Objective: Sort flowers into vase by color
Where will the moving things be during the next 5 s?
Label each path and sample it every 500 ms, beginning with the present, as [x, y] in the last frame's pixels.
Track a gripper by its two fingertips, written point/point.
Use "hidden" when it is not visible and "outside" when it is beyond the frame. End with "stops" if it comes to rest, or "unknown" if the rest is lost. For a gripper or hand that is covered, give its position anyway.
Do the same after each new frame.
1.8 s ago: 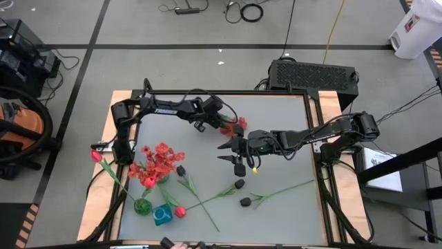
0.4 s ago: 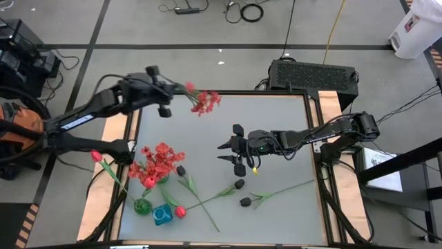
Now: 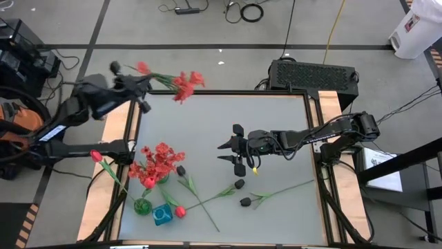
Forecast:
red blossom flower stem: [174, 84] [143, 81] [131, 83] [126, 80] [122, 83] [129, 93] [141, 100] [147, 104] [148, 107] [149, 109] [150, 110]
robot's left gripper: [152, 76]/[152, 76] [123, 80]/[123, 80] [118, 91]/[118, 92] [119, 100]/[119, 100] [125, 107]/[125, 107] [136, 115]/[136, 115] [142, 124]/[142, 124] [141, 133]/[141, 133] stops

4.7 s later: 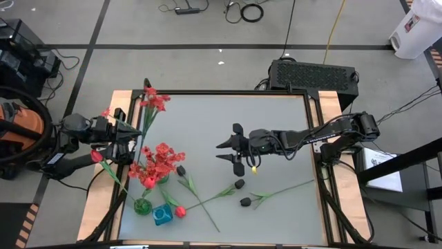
red blossom flower stem: [150, 110] [150, 110] [150, 110] [150, 111] [151, 113] [160, 112] stops
robot's left gripper: [141, 133]/[141, 133] [141, 133]/[141, 133] [141, 134]/[141, 134] [141, 135]/[141, 135] [141, 137]/[141, 137] [152, 134]/[152, 134] [160, 134]/[160, 134] [159, 132]/[159, 133] [144, 128]/[144, 135] stops
robot's right gripper: [216, 156]/[216, 148] [213, 152]/[214, 144] [210, 127]/[211, 122] [179, 124]/[179, 120] [162, 119]/[163, 117] [162, 123]/[163, 120] [162, 122]/[162, 119] [162, 121]/[162, 121] [162, 123]/[162, 123] stops

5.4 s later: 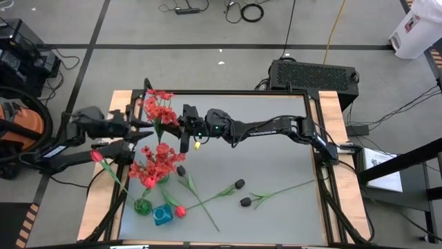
red blossom flower stem: [160, 115] [158, 117] [156, 119] [155, 119] [155, 116] [157, 114] [157, 112] [156, 111] [155, 115] [144, 120] [133, 126]
robot's left gripper: [153, 126]/[152, 133] [165, 127]/[164, 133] [159, 129]/[158, 135] [159, 128]/[158, 138] [159, 128]/[158, 138] [157, 126]/[155, 137] [164, 125]/[163, 135] [166, 126]/[165, 134] [165, 131]/[165, 132] [149, 133]/[149, 134] [133, 139]/[133, 140]
robot's right gripper: [160, 125]/[160, 125] [160, 127]/[160, 127] [160, 126]/[160, 126] [161, 124]/[161, 124] [161, 126]/[161, 126] [162, 125]/[162, 125] [162, 124]/[162, 124] [162, 124]/[162, 124] [162, 128]/[162, 124] [164, 132]/[162, 127] [165, 141]/[163, 135]

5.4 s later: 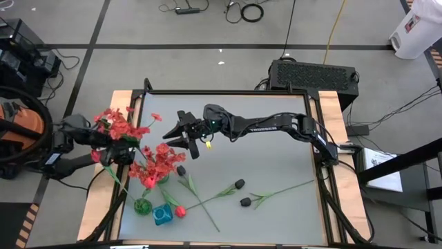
red blossom flower stem: [124, 130] [130, 128] [131, 127] [133, 129] [137, 135] [142, 140] [141, 146] [140, 153] [141, 155] stops
robot's left gripper: [138, 144]/[138, 144] [142, 143]/[142, 144] [143, 144]/[143, 145] [148, 144]/[148, 144] [148, 151]/[148, 152] [147, 155]/[145, 157] [145, 154]/[140, 162] [133, 156]/[127, 165] [126, 149]/[120, 160] [126, 131]/[124, 143] [122, 116]/[124, 128]
robot's right gripper: [165, 143]/[163, 137] [165, 144]/[164, 138] [166, 144]/[164, 139] [166, 145]/[164, 139] [166, 145]/[164, 139] [166, 145]/[164, 139] [166, 145]/[164, 139] [166, 145]/[164, 139] [166, 143]/[165, 137] [168, 144]/[166, 138] [175, 140]/[174, 134]

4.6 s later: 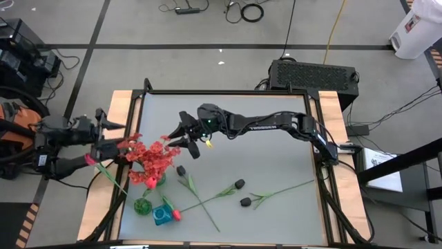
robot's left gripper: [126, 128]/[125, 140] [122, 116]/[124, 127] stops
robot's right gripper: [168, 144]/[167, 138] [178, 141]/[177, 135] [200, 148]/[199, 141] [220, 166]/[220, 159] [235, 181]/[234, 174] [248, 185]/[248, 177] [252, 182]/[253, 174] [263, 177]/[262, 170] [265, 189]/[264, 182] [265, 202]/[263, 195] [265, 201]/[264, 195]

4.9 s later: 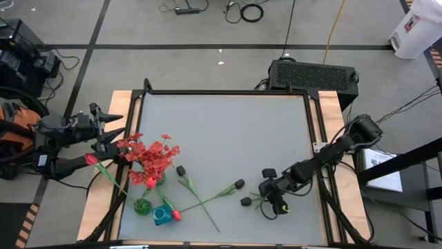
black tulip: [266, 196] [266, 196] [266, 196] [265, 195] [262, 192] [254, 182] [242, 166] [230, 149] [221, 138] [219, 137] [216, 140]
robot's left gripper: [124, 117]/[126, 128] [124, 117]/[126, 129] [125, 119]/[127, 130] [125, 118]/[127, 130] [125, 118]/[127, 130] [118, 111]/[121, 123] [126, 108]/[126, 121] [165, 113]/[162, 126] [181, 120]/[173, 132] [195, 124]/[187, 136] [205, 121]/[199, 133]
robot's right gripper: [265, 201]/[264, 195] [265, 201]/[264, 195] [265, 199]/[264, 193] [263, 199]/[263, 195] [262, 198]/[262, 198] [248, 173]/[248, 173] [227, 138]/[227, 138] [218, 134]/[218, 134] [213, 135]/[213, 135] [210, 131]/[210, 131] [207, 138]/[207, 138]

